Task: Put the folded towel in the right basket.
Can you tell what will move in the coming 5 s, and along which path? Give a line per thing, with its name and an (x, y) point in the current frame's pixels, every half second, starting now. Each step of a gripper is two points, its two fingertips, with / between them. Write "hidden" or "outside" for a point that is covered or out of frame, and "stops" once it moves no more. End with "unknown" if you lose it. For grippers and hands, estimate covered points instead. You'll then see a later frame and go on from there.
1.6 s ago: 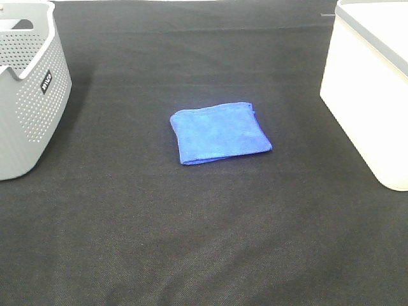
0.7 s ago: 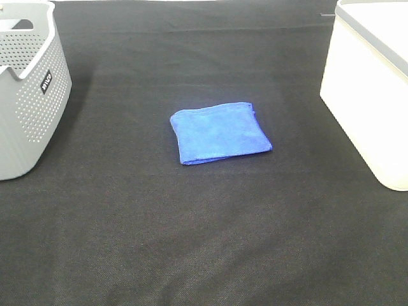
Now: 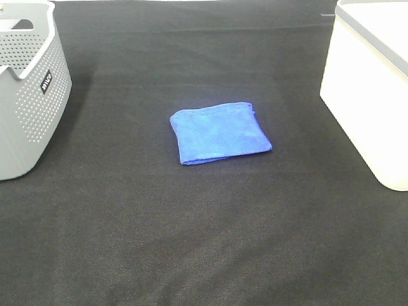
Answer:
black robot gripper: outside outside outside outside outside outside outside outside (237, 99)/(284, 102) (233, 122)/(277, 125) (218, 126)/(262, 130)

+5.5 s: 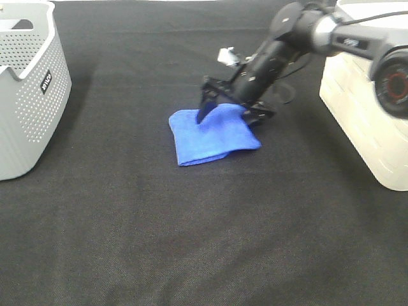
folded blue towel: (213, 134) (197, 114) (226, 62) (306, 2) hidden hidden hidden hidden hidden hidden hidden
black robot gripper: (198, 122)/(243, 126) (191, 108)/(215, 106) (188, 77)/(207, 75) outside outside outside outside outside outside outside outside

